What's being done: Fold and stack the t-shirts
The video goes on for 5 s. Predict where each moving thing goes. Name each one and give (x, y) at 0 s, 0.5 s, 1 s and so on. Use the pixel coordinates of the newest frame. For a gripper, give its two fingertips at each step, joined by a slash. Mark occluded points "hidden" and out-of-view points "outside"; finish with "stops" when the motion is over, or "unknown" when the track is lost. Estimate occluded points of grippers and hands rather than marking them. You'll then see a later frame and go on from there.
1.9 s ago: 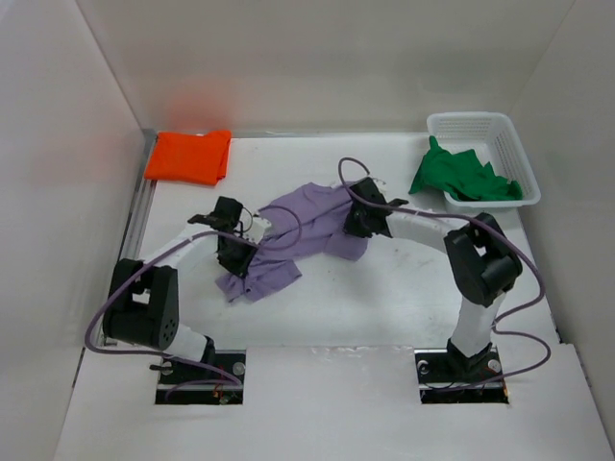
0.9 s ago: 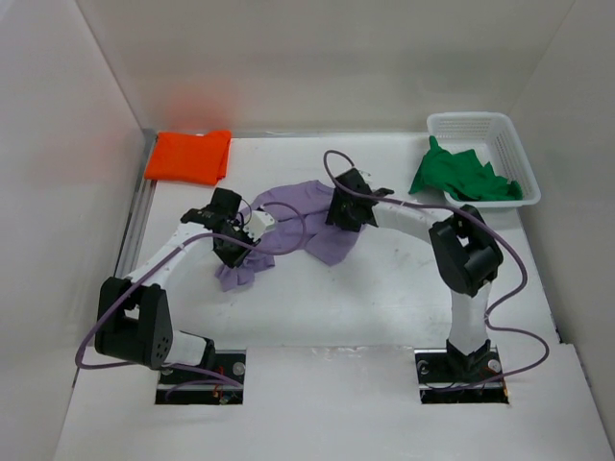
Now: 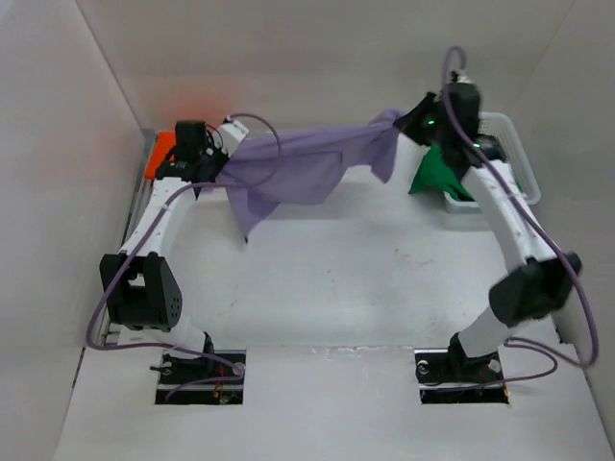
purple t-shirt: (303, 167) (357, 190) (357, 191) (357, 192) (345, 197) (309, 205) (309, 205) (309, 205) (309, 205) (308, 196) (300, 224)
robot's left gripper: (210, 164)/(214, 167) (225, 249)/(228, 258) (237, 172)/(252, 191) (250, 188)/(265, 199) (233, 214)/(235, 215) (206, 245)/(209, 246) (207, 249)/(210, 250) (208, 251)/(211, 252) (208, 251)/(211, 252) (197, 225)/(199, 226) (175, 264)/(178, 264)
robot's right gripper: (396, 123)/(396, 123) (399, 217)/(399, 217) (396, 217)/(396, 217) (395, 222)/(395, 222) (390, 219)/(390, 219) (370, 238)/(382, 240) (335, 275)/(352, 278) (334, 263)/(345, 270) (343, 266)/(343, 266) (377, 218)/(377, 218) (382, 291)/(382, 291)

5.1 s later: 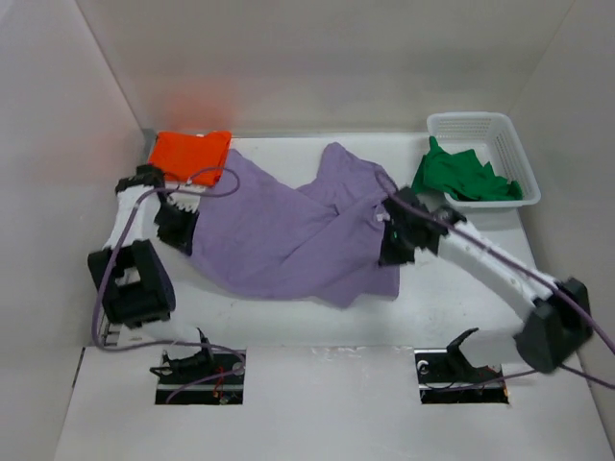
purple t-shirt: (298, 233) (304, 219) (311, 204) (313, 197) stops
robot's left gripper: (189, 251)/(192, 252) (174, 78)/(177, 79) (197, 191)/(201, 192) (205, 270)/(208, 271) (204, 225)/(208, 227) (205, 206)/(209, 207) (201, 200)/(208, 203) (187, 210)/(202, 216) (198, 222)/(210, 227) (197, 229)/(200, 230) (195, 223)/(209, 228)
robot's right gripper: (381, 262)/(381, 262) (425, 91)/(425, 91) (411, 206)/(411, 206) (389, 276)/(389, 276) (400, 213)/(400, 213) (396, 186)/(396, 186) (396, 183)/(399, 183) (403, 205)/(419, 210) (397, 224)/(413, 234) (404, 232)/(404, 232) (403, 225)/(420, 232)

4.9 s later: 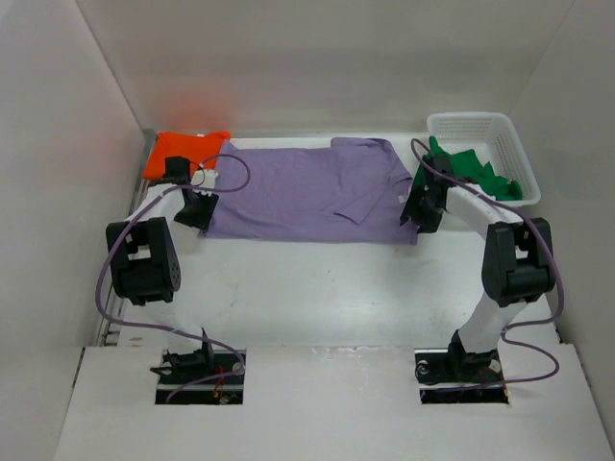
purple t-shirt: (311, 192) (311, 193) (313, 198) (313, 209) (314, 215) (314, 218) (319, 230) (326, 247) stops
robot's left gripper: (193, 225)/(207, 229) (203, 229)/(217, 234) (202, 230)/(205, 231) (195, 243)/(198, 244) (183, 256)/(190, 262) (186, 255)/(196, 264) (194, 272)/(196, 274) (182, 266)/(195, 277) (194, 225)/(209, 229) (195, 246)/(210, 252) (193, 274)/(205, 282)
robot's right gripper: (403, 224)/(417, 231) (411, 240)/(412, 240) (417, 246)/(417, 246) (422, 258)/(422, 258) (424, 257)/(424, 257) (426, 258)/(426, 258) (432, 276)/(432, 276) (443, 290)/(453, 291) (432, 254)/(445, 256) (409, 262)/(427, 264) (402, 278)/(421, 279)

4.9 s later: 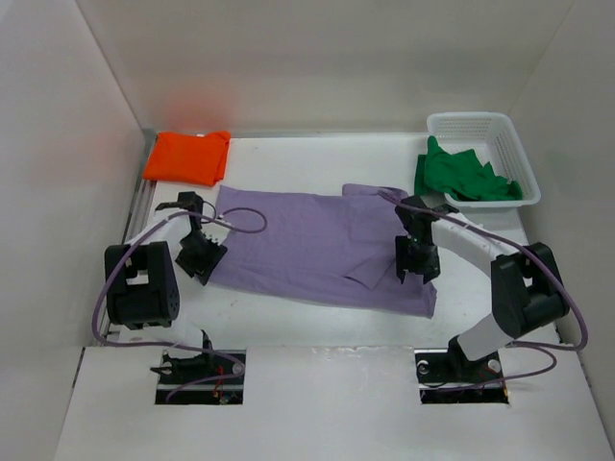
purple t-shirt: (322, 248) (322, 248) (322, 248) (322, 248) (321, 248) (320, 249) (320, 249) (319, 248) (329, 184) (326, 193) (319, 230)
robot's left gripper: (194, 276)/(205, 283) (187, 241)/(204, 248) (203, 259)/(210, 261) (206, 260)/(209, 261) (219, 285)/(226, 299) (182, 253)/(196, 264) (190, 260)/(202, 267) (201, 256)/(202, 257) (202, 140)/(204, 142) (157, 153)/(160, 154) (183, 187)/(186, 188)
robot's right gripper: (404, 281)/(423, 281) (395, 226)/(411, 229) (399, 239)/(399, 239) (408, 230)/(408, 230) (422, 256)/(422, 256) (425, 257)/(425, 257) (425, 261)/(425, 261) (427, 258)/(427, 258) (460, 114)/(460, 114) (487, 195)/(487, 195) (445, 204)/(445, 204)

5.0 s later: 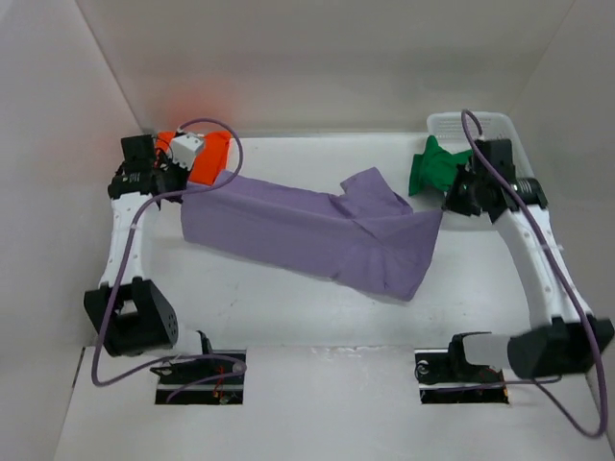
purple t-shirt: (319, 231) (315, 145) (324, 185) (323, 214) (320, 206) (320, 206) (320, 206) (320, 205) (321, 199) (321, 195) (321, 194)
robot's left gripper: (183, 187)/(186, 188) (176, 71)/(180, 73) (200, 207)/(203, 208) (200, 254)/(203, 256) (200, 210)/(203, 212) (211, 247)/(218, 261) (217, 276)/(219, 295) (209, 275)/(210, 277) (210, 207)/(211, 209) (213, 210)/(214, 212) (199, 202)/(210, 214)
robot's right gripper: (445, 204)/(445, 204) (470, 82)/(470, 82) (433, 225)/(433, 225) (421, 269)/(421, 269) (429, 205)/(429, 205) (418, 199)/(418, 199) (419, 198)/(419, 198) (420, 198)/(420, 198) (416, 181)/(416, 181) (412, 173)/(412, 173) (404, 163)/(419, 164)

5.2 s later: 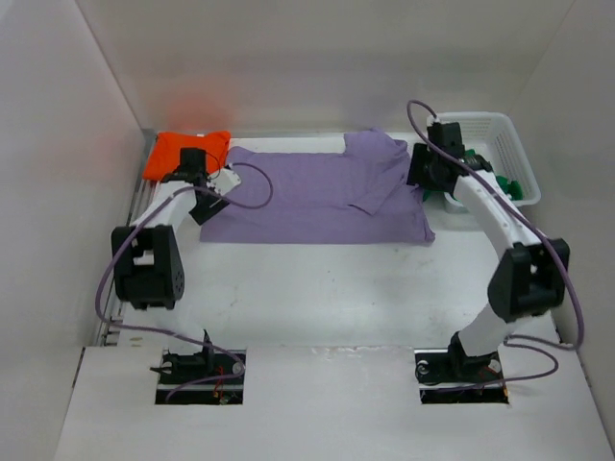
purple t-shirt: (321, 193) (321, 193) (321, 193) (318, 201) (312, 215) (312, 220) (315, 238) (318, 259) (313, 262) stops
robot's left gripper: (188, 199)/(202, 218) (205, 214)/(213, 234) (214, 220)/(215, 223) (201, 252)/(202, 255) (198, 275)/(200, 279) (196, 275)/(197, 278) (189, 289)/(190, 292) (188, 294)/(190, 302) (146, 217)/(164, 234) (187, 202)/(204, 207) (194, 203)/(212, 207)
robot's right gripper: (412, 180)/(430, 183) (414, 233)/(431, 238) (425, 239)/(426, 239) (430, 251)/(430, 251) (413, 248)/(429, 253) (421, 242)/(421, 242) (422, 282)/(422, 282) (429, 313)/(431, 313) (404, 232)/(416, 232) (376, 166)/(386, 167) (398, 191)/(408, 193)

